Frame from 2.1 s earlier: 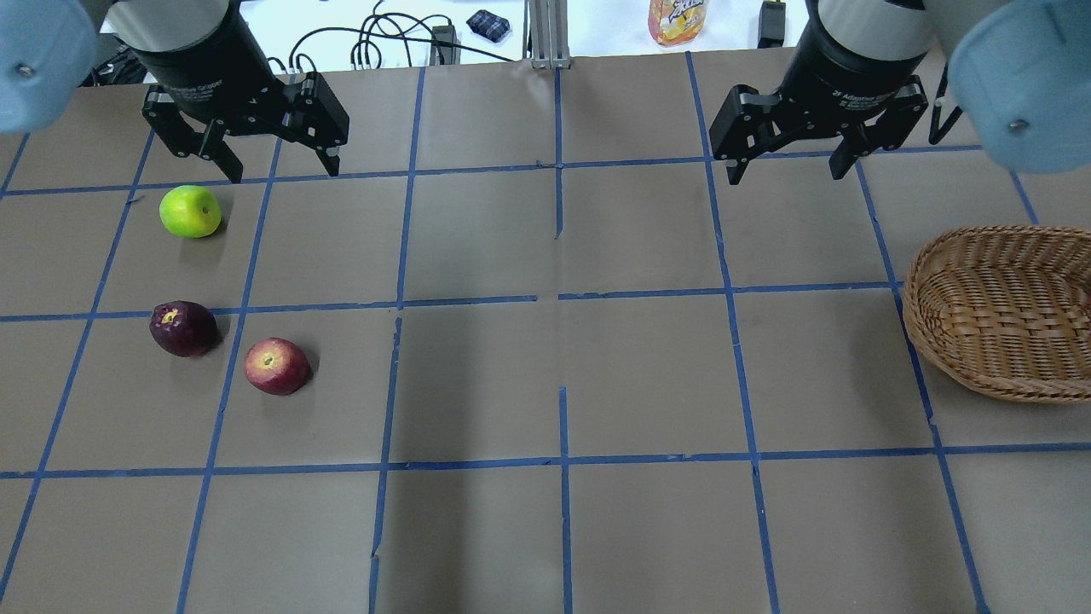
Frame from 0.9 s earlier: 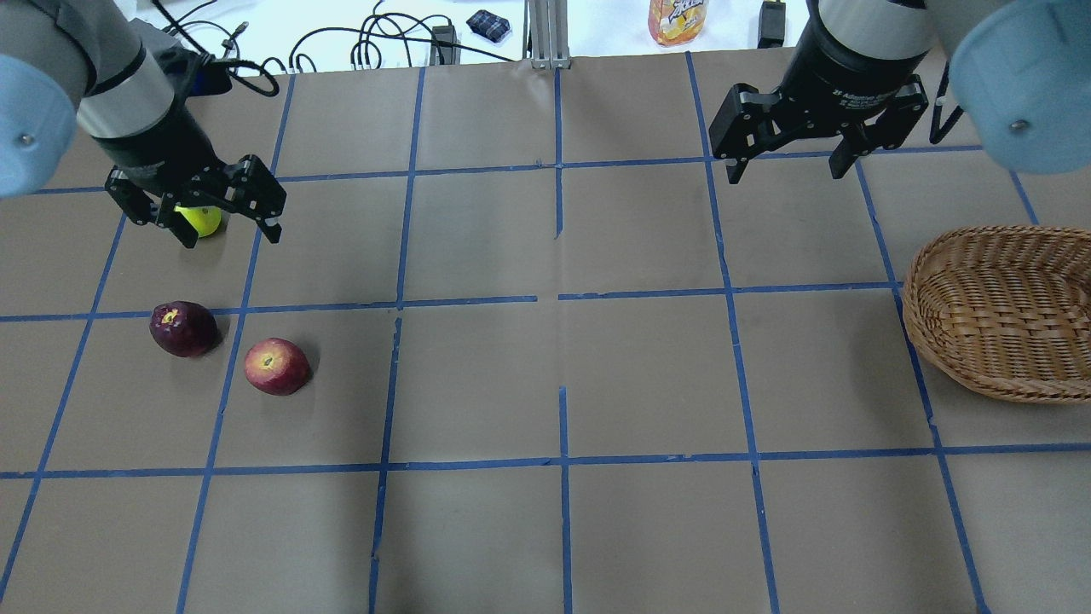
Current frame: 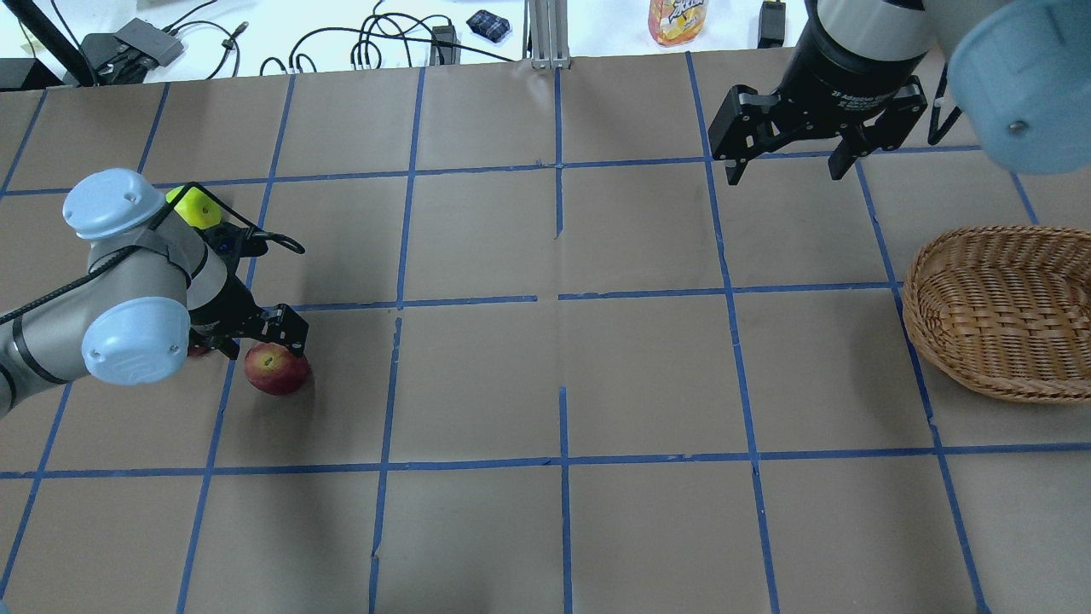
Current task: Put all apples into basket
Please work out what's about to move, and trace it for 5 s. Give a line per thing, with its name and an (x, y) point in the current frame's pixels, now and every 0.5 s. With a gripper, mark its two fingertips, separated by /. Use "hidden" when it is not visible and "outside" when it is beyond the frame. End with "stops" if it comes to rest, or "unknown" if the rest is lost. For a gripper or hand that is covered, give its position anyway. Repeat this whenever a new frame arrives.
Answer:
red apple: (276, 365) (286, 358) (351, 312) (483, 295) (549, 289) (567, 290) (569, 290) (569, 290) (569, 290) (570, 290) (585, 278)
dark purple apple: (184, 327) hidden (184, 327) hidden hidden (184, 327) (184, 327) (184, 327) (184, 327) (182, 327) (206, 303)
robot's left gripper: (238, 352)/(298, 350) (249, 360)/(305, 358) (327, 312)/(375, 304) (488, 284)/(535, 271) (530, 287)/(579, 277) (476, 240)/(534, 231) (264, 234)/(326, 236) (130, 275)/(189, 282) (149, 303)/(203, 308) (164, 322)/(214, 326) (164, 297)/(209, 302)
robot's right gripper: (734, 176)/(828, 172) (733, 176)/(828, 172) (734, 176)/(828, 172) (735, 177)/(830, 172) (734, 177)/(828, 173) (733, 177)/(828, 173) (713, 170)/(804, 169) (597, 191)/(670, 198) (545, 249)/(608, 254) (544, 274)/(603, 280) (549, 274)/(597, 279)

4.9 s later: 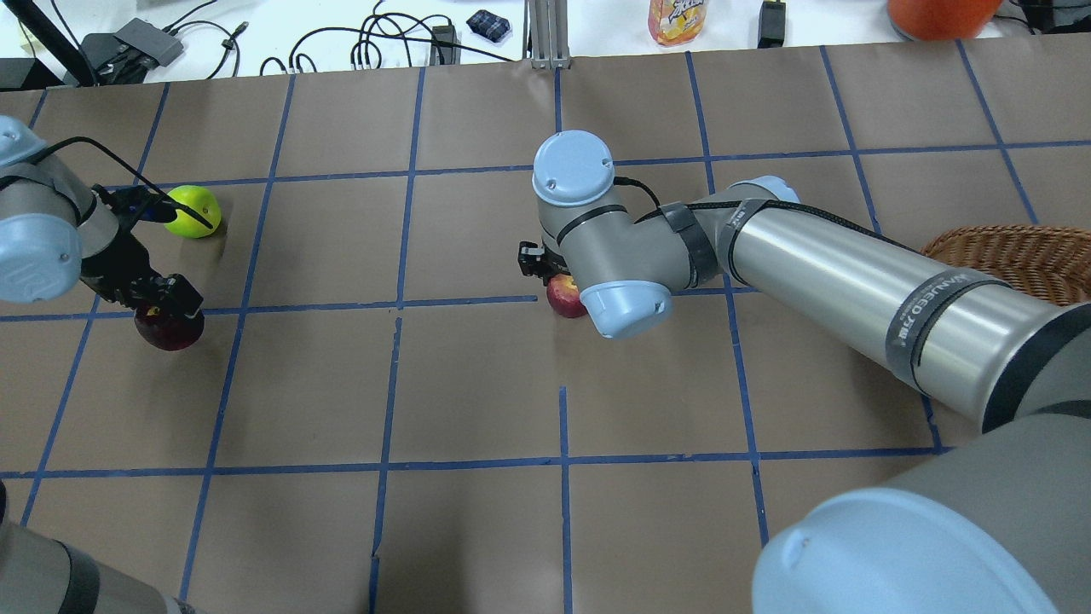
red apple: (571, 292) (619, 244) (778, 251) (956, 267) (1089, 280) (1057, 308) (1060, 314) hidden hidden hidden hidden
dark purple apple: (170, 322) (296, 254) (395, 253) (490, 264) (557, 271) (557, 271) (557, 271) (557, 271) (557, 271) (553, 272) (580, 261)
green apple: (191, 211) (191, 211) (191, 211) (191, 211) (191, 211) (191, 211) (190, 211) (189, 211) (188, 211) (219, 197) (291, 195)
robot's left gripper: (157, 315)/(201, 322) (264, 247)/(312, 250) (440, 252)/(490, 243) (535, 272)/(582, 258) (505, 252)/(563, 236) (284, 182)/(349, 175) (154, 188)/(209, 191) (145, 200)/(194, 205) (163, 207)/(204, 211) (176, 195)/(212, 198) (270, 195)/(307, 195)
robot's right gripper: (547, 279)/(601, 284) (580, 237)/(630, 241) (756, 213)/(811, 210) (956, 249)/(1014, 243) (1079, 271)/outside (1082, 275)/outside (942, 239)/(1013, 235) (695, 205)/(763, 218) (555, 216)/(617, 234) (528, 248)/(585, 263) (529, 258)/(575, 269)

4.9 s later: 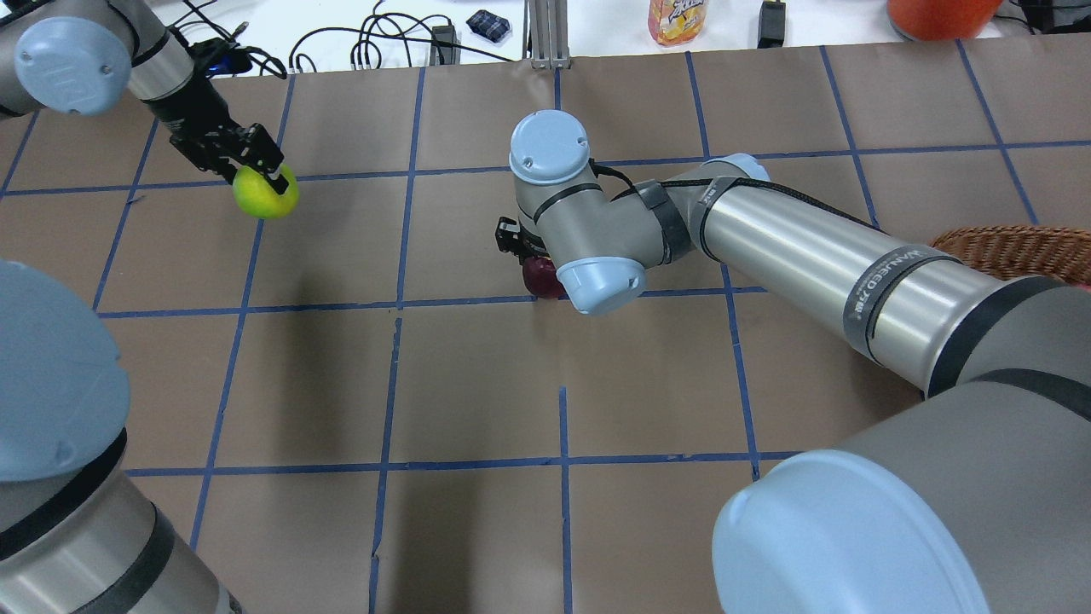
dark purple apple: (549, 273) (658, 231) (774, 215) (906, 264) (1002, 298) (1005, 298) (1008, 298) (980, 298) (957, 294) hidden hidden
green apple: (264, 189) (358, 208) (444, 227) (513, 247) (563, 259) (566, 254) stops
robot's left gripper: (244, 189)/(280, 190) (310, 219)/(350, 213) (455, 231)/(499, 221) (547, 259)/(591, 250) (512, 257)/(570, 247) (474, 218)/(537, 205) (343, 181)/(423, 174) (254, 186)/(340, 177) (202, 183)/(292, 177) stops
robot's right gripper: (524, 258)/(576, 271) (570, 226)/(621, 235) (779, 203)/(837, 201) (929, 274)/(986, 264) (989, 300)/(1043, 290) (1013, 295)/(1064, 286) (997, 292)/(1060, 279) (850, 241)/(915, 235) (658, 188)/(722, 196) (553, 192)/(611, 202) (526, 225)/(583, 226)

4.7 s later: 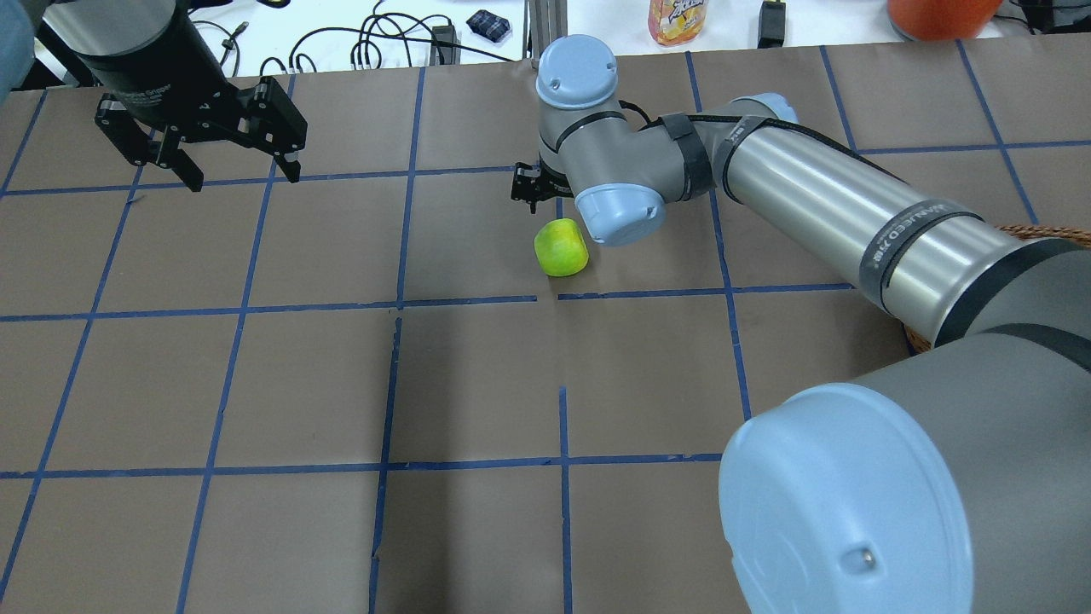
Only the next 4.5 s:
green apple: (561, 247) (568, 245) (574, 243) (701, 220) (876, 189) (935, 231) (993, 273) (1043, 310) stops
robot's right gripper: (538, 206)/(596, 213) (526, 238)/(582, 234) (546, 255)/(595, 246) (621, 202)/(669, 199) (842, 193)/(896, 189) (1016, 263)/(1070, 258) (1038, 280)/outside (1057, 227)/outside (1053, 186)/outside (827, 163)/(925, 174)

